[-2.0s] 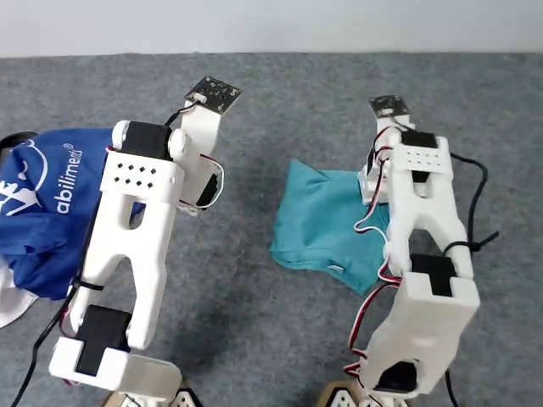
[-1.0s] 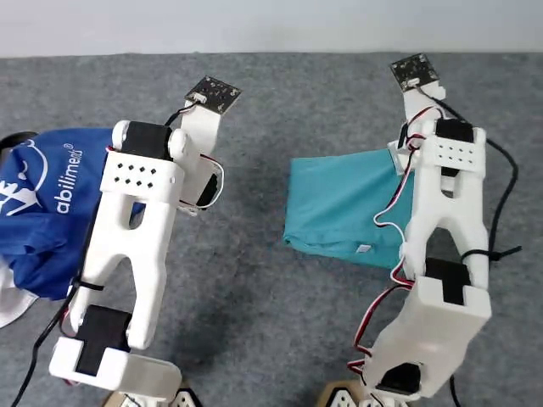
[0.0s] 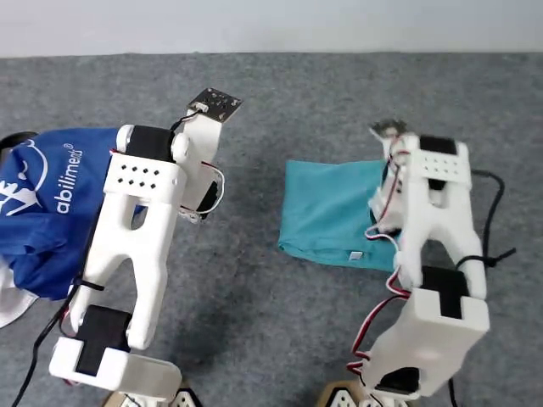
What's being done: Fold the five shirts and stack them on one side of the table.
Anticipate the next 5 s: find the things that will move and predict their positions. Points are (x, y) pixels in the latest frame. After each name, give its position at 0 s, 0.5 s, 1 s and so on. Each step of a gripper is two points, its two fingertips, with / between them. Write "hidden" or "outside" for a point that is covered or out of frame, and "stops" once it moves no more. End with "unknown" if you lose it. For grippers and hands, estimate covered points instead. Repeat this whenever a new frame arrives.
teal shirt: (344, 214) (344, 215) (344, 215) (353, 211) (367, 200) (367, 183) (367, 182) (367, 181) (367, 179) (369, 175) (393, 182)
left gripper: (176, 211)/(185, 215) (175, 210)/(184, 214) (173, 207)/(182, 210) (171, 205)/(182, 209) (171, 206)/(182, 209) (171, 207)/(182, 211) (171, 209)/(182, 212) (161, 209)/(171, 212) (156, 208)/(167, 211) stops
right gripper: (406, 233)/(385, 236) (405, 227)/(380, 232) (400, 219)/(381, 221) (404, 202)/(392, 204) (412, 178)/(405, 183) (411, 150)/(403, 155) (407, 151)/(385, 145) (393, 181)/(371, 172) (382, 198)/(361, 190) (371, 187)/(361, 182) (405, 195)/(397, 192)

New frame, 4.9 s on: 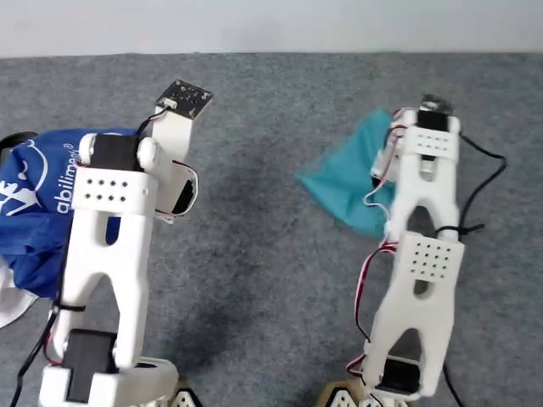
teal shirt: (376, 174) (461, 213) (493, 227) (497, 229) stops
right gripper: (386, 190)/(378, 187) (482, 217)/(474, 214) (527, 234)/(519, 230) (530, 240)/(519, 234) (509, 226)/(496, 222) (484, 209)/(470, 206) (471, 194)/(455, 194) (496, 206)/(478, 202) (489, 250)/(472, 241) (481, 261)/(462, 252) (473, 276)/(455, 267)

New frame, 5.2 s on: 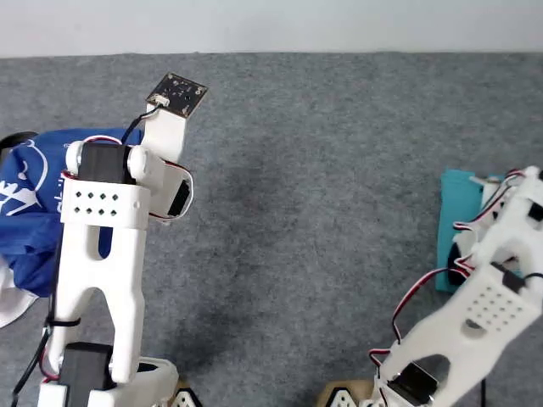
blue printed shirt: (71, 203) (71, 203) (71, 203) (80, 201) (126, 191) (171, 180) (234, 197) (251, 209) (257, 220) stops
left gripper: (150, 205)/(160, 209) (141, 201)/(154, 204) (79, 215)/(105, 218) (43, 219)/(76, 224) (110, 188)/(131, 194) (176, 157)/(186, 164) (289, 187)/(307, 200) (281, 235)/(303, 251) (243, 287)/(267, 306) (246, 285)/(264, 299) (249, 282)/(262, 291)
right gripper: (470, 284)/(452, 275) (490, 265)/(473, 257) (475, 290)/(457, 282) (464, 310)/(445, 302) (466, 304)/(446, 297) (467, 298)/(446, 293) (455, 301)/(434, 297) (452, 304)/(431, 300) stops

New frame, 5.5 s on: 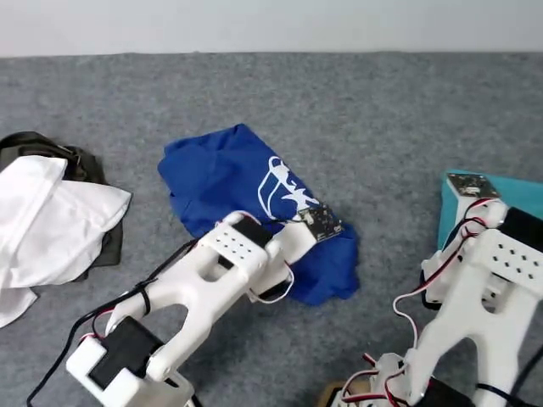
blue printed shirt: (257, 218) (233, 210) (208, 206) (176, 220) (174, 219) (172, 218) (170, 216) (181, 187) (191, 150) (210, 170) (217, 225)
left gripper: (252, 279)/(259, 284) (170, 227)/(178, 232) (92, 192)/(102, 197) (33, 224)/(42, 228) (31, 226)/(39, 230) (28, 228)/(36, 233) (25, 231)/(34, 235) (32, 133)/(40, 139) (14, 60)/(23, 65) (0, 80)/(6, 87) (41, 131)/(47, 139)
right gripper: (451, 306)/(429, 303) (436, 285)/(416, 286) (404, 268)/(385, 274) (303, 265)/(283, 280) (288, 262)/(272, 274) (273, 258)/(261, 267) (258, 254)/(250, 261) (320, 163)/(313, 170) (394, 82)/(386, 90) (477, 72)/(468, 83) (470, 144)/(462, 154)

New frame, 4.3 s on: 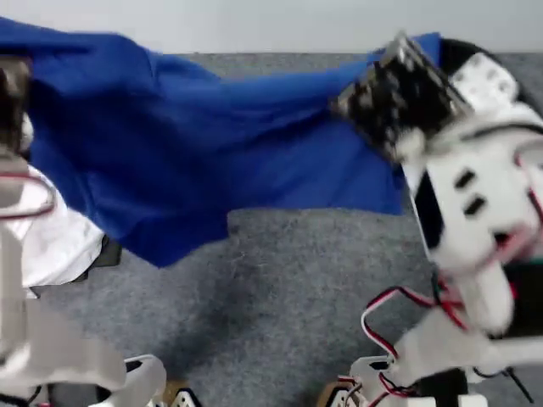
blue printed shirt: (200, 139) (225, 216) (206, 238) (218, 237) (225, 198) (224, 220) (224, 234) (224, 242) stops
left gripper: (0, 42)/(8, 47) (0, 138)/(3, 148) (103, 120)/(112, 127) (145, 127)/(153, 133) (148, 80)/(155, 86) (128, 134)/(136, 141) (119, 195)/(126, 202) (122, 272)/(131, 277) (108, 268)/(126, 278) (102, 261)/(128, 273) (131, 237)/(156, 245)
right gripper: (444, 44)/(435, 53) (526, 114)/(518, 126) (385, 190)/(378, 197) (355, 165)/(347, 172) (339, 106)/(332, 113) (341, 145)/(334, 152) (354, 197)/(347, 203) (359, 219)/(352, 225) (368, 214)/(354, 224) (375, 204)/(355, 217) (369, 179)/(350, 189)

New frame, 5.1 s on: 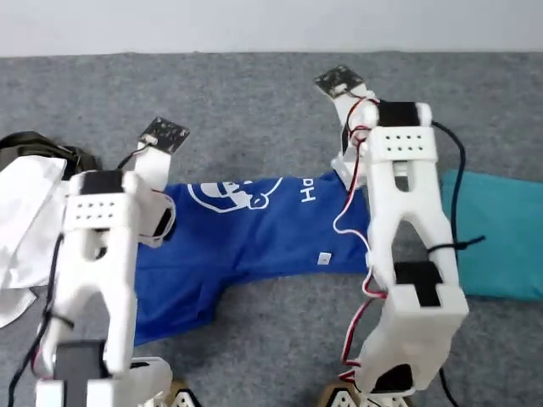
left gripper: (137, 232)/(161, 240) (123, 234)/(145, 239) (121, 224)/(144, 230) (123, 219)/(146, 224) (115, 222)/(138, 228) (133, 236)/(156, 243) (132, 290)/(154, 298) (115, 310)/(137, 319) (70, 282)/(92, 292) (12, 301)/(24, 310) outside
right gripper: (368, 174)/(349, 183) (366, 174)/(348, 181) (361, 170)/(342, 175) (357, 171)/(337, 176) (362, 173)/(343, 179) (354, 172)/(334, 177) (353, 169)/(332, 175) (353, 168)/(333, 174) (348, 165)/(327, 171) (255, 212)/(238, 225) (163, 301)/(156, 320)

